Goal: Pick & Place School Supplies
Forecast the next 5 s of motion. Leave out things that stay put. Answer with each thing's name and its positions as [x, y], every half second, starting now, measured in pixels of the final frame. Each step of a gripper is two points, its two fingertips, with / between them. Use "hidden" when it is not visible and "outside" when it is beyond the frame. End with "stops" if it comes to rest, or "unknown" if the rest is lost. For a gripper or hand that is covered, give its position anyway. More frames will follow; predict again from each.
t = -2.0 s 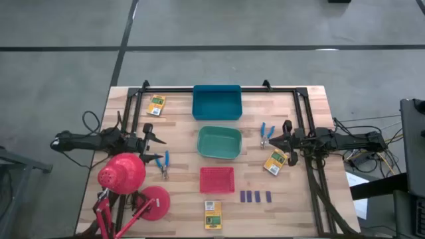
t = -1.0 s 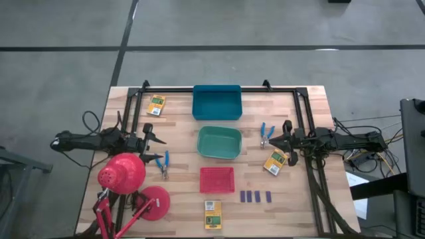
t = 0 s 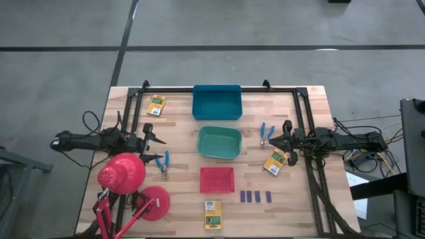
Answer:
robot's right gripper: [269, 142]/[269, 141] [269, 142]/[269, 141] [269, 142]/[269, 141] [269, 141]/[269, 140] [273, 126]/[273, 126] [278, 127]/[279, 127] [278, 132]/[279, 133] [275, 133]/[276, 134] [272, 132]/[277, 133] [269, 131]/[275, 133] [268, 130]/[273, 133]

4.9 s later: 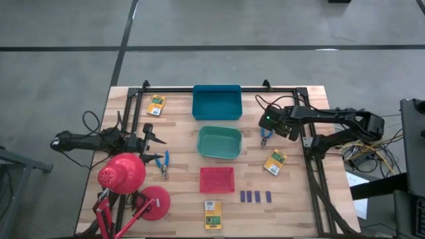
blue-handled pliers: [266, 135] [266, 135] [267, 137] [266, 136] [260, 116] [252, 103] [242, 103] [237, 102] [231, 102] [231, 105] [231, 107]
robot's right gripper: [269, 130]/[274, 133] [268, 132]/[273, 134] [270, 132]/[271, 132] [268, 130]/[269, 130] [266, 109]/[267, 109] [251, 94]/[252, 94] [237, 88]/[238, 88] [229, 84]/[230, 84] [228, 91]/[230, 90] [230, 97]/[231, 96] [230, 100]/[232, 100]

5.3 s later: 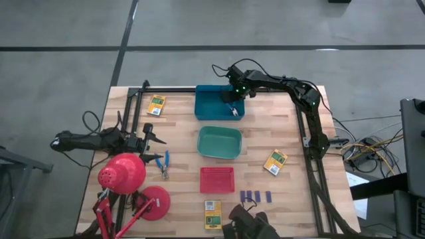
robot's right gripper: [230, 100]/[232, 100] [231, 100]/[234, 100] [229, 94]/[234, 93] [229, 81]/[232, 78] [235, 85]/[238, 82] [254, 102]/[256, 98] [268, 116]/[269, 111] [274, 115]/[275, 110] stops

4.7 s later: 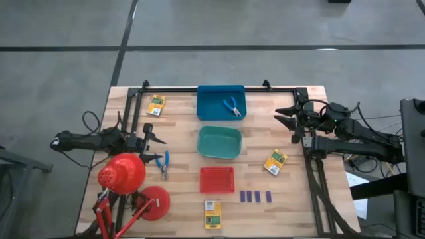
robot's left gripper: [167, 144]/[165, 157] [167, 145]/[164, 157] [162, 136]/[161, 147] [161, 133]/[161, 143] [154, 130]/[158, 131] [150, 138]/[158, 136] [150, 152]/[159, 146] [151, 155]/[160, 149] [153, 160]/[162, 155] [154, 162]/[161, 157] [154, 161]/[157, 160]

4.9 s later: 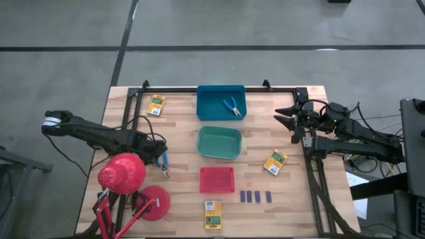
blue-handled pliers: [163, 164] [163, 164] [169, 148] [177, 126] [189, 116] [200, 106] [206, 101] [207, 103] stops
robot's left gripper: [154, 162]/[158, 160] [156, 161]/[158, 159] [162, 144]/[164, 143] [169, 118]/[170, 118] [181, 109]/[183, 110] [194, 98]/[196, 98] [202, 89]/[204, 90] [202, 94]/[204, 94] [199, 99]/[201, 99] [200, 93]/[202, 93] [198, 96]/[200, 96]

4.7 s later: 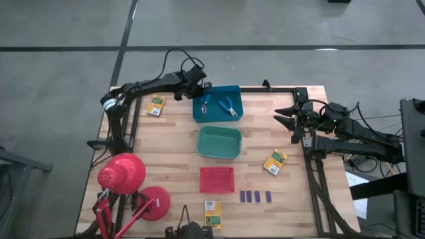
robot's left gripper: [198, 94]/[200, 93] [199, 100]/[201, 100] [199, 103]/[204, 102] [202, 88]/[207, 89] [193, 88]/[199, 90] [183, 98]/[189, 99] [178, 100]/[184, 102] [165, 108]/[170, 111] [148, 120]/[151, 123] [154, 114]/[158, 117] [162, 105]/[166, 107]

